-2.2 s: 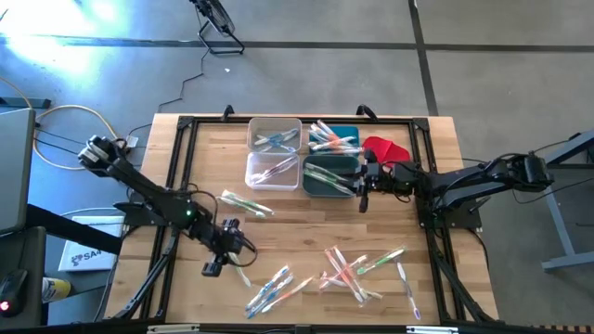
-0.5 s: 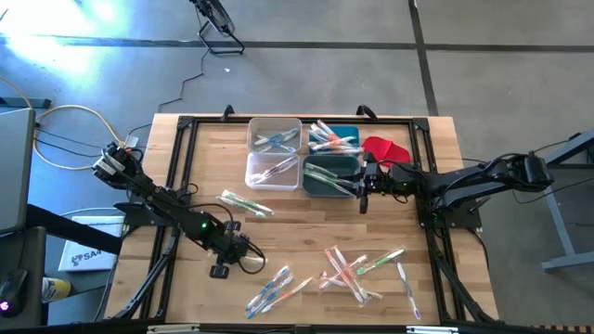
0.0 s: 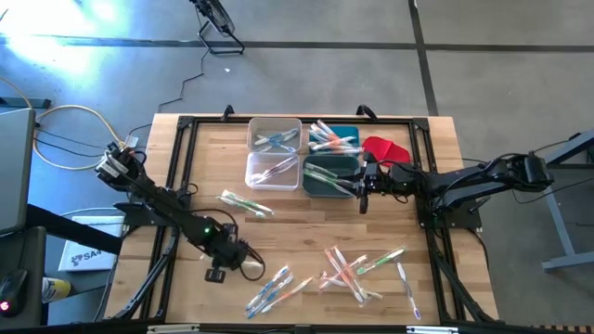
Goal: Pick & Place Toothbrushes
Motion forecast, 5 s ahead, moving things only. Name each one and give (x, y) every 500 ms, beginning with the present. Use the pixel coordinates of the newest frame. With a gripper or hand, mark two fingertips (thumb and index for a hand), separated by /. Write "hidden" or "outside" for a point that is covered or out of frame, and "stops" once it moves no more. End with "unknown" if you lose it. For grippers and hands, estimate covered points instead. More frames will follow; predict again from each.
green wrapped toothbrush: (229, 261) (244, 245) (260, 213) (276, 186) (290, 180) (303, 173) (313, 178) (309, 180) stops
robot's left gripper: (231, 258)/(230, 261) (235, 242)/(234, 244) (247, 210)/(247, 212) (271, 180)/(271, 182) (296, 170)/(296, 172) (308, 170)/(308, 172) (311, 179)/(311, 181) stops
robot's right gripper: (337, 182)/(338, 178) (337, 183)/(338, 178) (337, 183)/(338, 179) (337, 183)/(338, 178) (337, 181)/(338, 176) (333, 177)/(335, 169) (321, 177)/(323, 167) (307, 182)/(308, 173) (307, 179)/(308, 177) stops

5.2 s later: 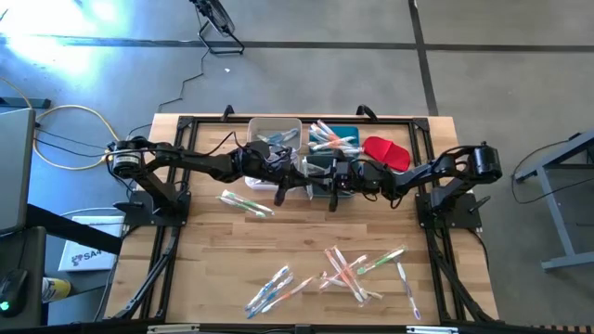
green wrapped toothbrush: (307, 178) (308, 177) (308, 177) (308, 178) (307, 179) (307, 177) (307, 175) (314, 173) (331, 168) stops
robot's right gripper: (307, 178)/(308, 178) (308, 178)/(308, 177) (308, 178)/(308, 178) (307, 179)/(308, 178) (308, 178)/(308, 178) (308, 176)/(308, 176) (308, 174)/(308, 174) (313, 171)/(313, 170) (333, 164)/(333, 164) (335, 167)/(335, 166) (335, 172)/(335, 172)

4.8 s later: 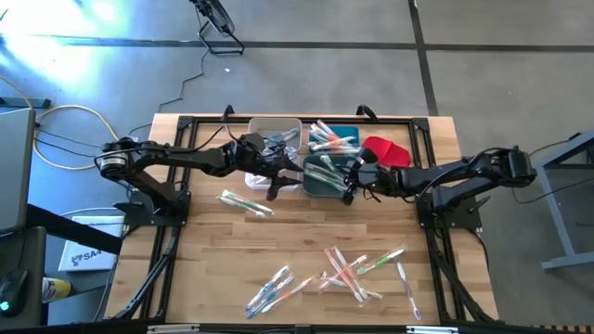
robot's left gripper: (304, 172)/(303, 182) (304, 171)/(303, 181) (303, 173)/(302, 183) (303, 173)/(302, 183) (303, 173)/(302, 183) (303, 173)/(302, 182) (302, 170)/(303, 178) (289, 162)/(290, 171) (259, 168)/(260, 178) (253, 172)/(253, 182) (253, 170)/(254, 180)
robot's right gripper: (336, 171)/(336, 171) (334, 175)/(334, 174) (330, 177)/(332, 171) (325, 185)/(325, 185) (324, 184)/(324, 184) (324, 184)/(324, 184) (324, 184)/(324, 184) (324, 185)/(324, 185) (324, 185)/(324, 185) (324, 184)/(324, 184) (322, 192)/(322, 192)

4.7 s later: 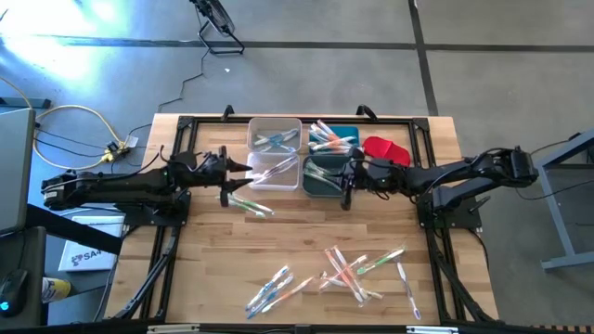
orange wrapped toothbrush: (350, 273) (350, 273) (350, 273) (350, 273) (350, 273) (351, 273) (352, 274) (357, 270) (360, 262) (352, 239) (343, 217)
green wrapped toothbrush: (381, 261) (381, 261) (381, 261) (381, 261) (381, 261) (381, 261) (381, 261) (387, 256) (394, 251) stops
robot's right gripper: (323, 178)/(323, 178) (323, 200)/(323, 200) (337, 231)/(337, 231) (348, 251)/(348, 251) (343, 256)/(347, 250) (340, 253)/(344, 247) (339, 257)/(343, 251) (341, 259)/(344, 254) (342, 258)/(342, 258) (335, 250)/(336, 249) (330, 220)/(330, 220)

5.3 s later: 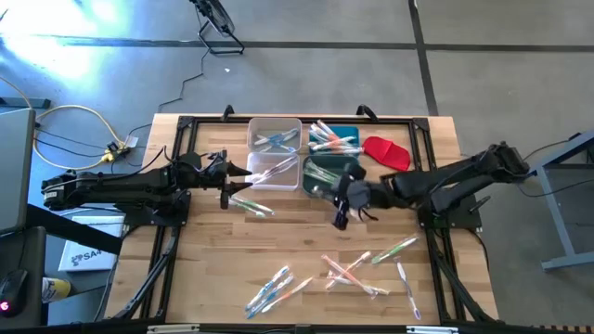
orange wrapped toothbrush: (338, 203) (318, 147) (325, 140) (330, 136) (335, 135) (337, 140) stops
human hand: outside outside outside (357, 331)/(361, 325) (368, 330)/(373, 321) (367, 328)/(368, 317) (363, 328)/(363, 319) (358, 331)/(360, 325) outside outside outside
robot's right gripper: (324, 195)/(324, 195) (314, 149)/(314, 148) (314, 123)/(314, 123) (318, 121)/(318, 120) (321, 120)/(321, 120) (323, 126)/(324, 125) (320, 131)/(322, 125) (318, 129)/(320, 124) (321, 145)/(322, 143) (325, 171)/(325, 170) (329, 202)/(330, 200)

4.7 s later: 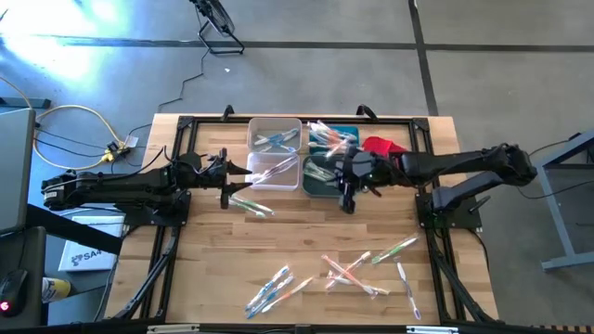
robot's right gripper: (326, 184)/(327, 182) (332, 212)/(332, 211) (339, 233)/(339, 231) (338, 240)/(339, 236) (339, 252)/(342, 245) (344, 266)/(345, 259) (340, 265)/(342, 258) (339, 265)/(341, 258) (339, 268)/(341, 261) (338, 265)/(340, 259) (334, 257)/(337, 251)

